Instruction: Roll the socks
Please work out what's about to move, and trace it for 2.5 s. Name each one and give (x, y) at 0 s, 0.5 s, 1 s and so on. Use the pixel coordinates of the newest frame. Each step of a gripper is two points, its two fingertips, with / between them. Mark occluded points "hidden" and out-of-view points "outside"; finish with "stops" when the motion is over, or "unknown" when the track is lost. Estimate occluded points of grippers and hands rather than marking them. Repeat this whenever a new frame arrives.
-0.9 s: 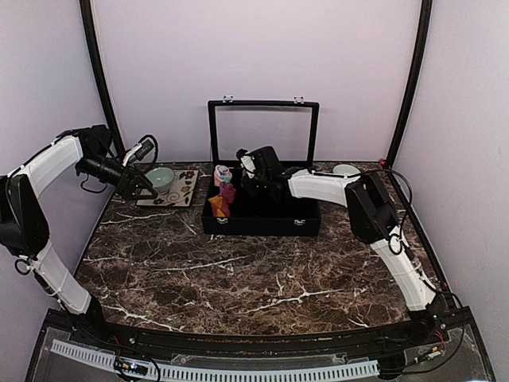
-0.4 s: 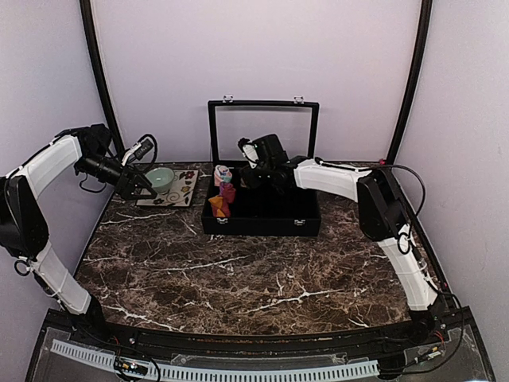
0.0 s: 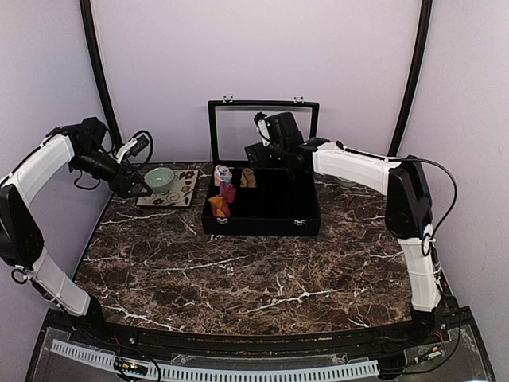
robot's left gripper: (143, 180)/(151, 193) (138, 183)/(150, 196) (135, 206)/(155, 215) (132, 200)/(155, 208) (123, 208)/(147, 213) unknown
robot's right gripper: (249, 154)/(278, 144) (295, 184)/(326, 183) (379, 192)/(410, 200) (401, 204)/(429, 214) (390, 199)/(418, 205) unknown

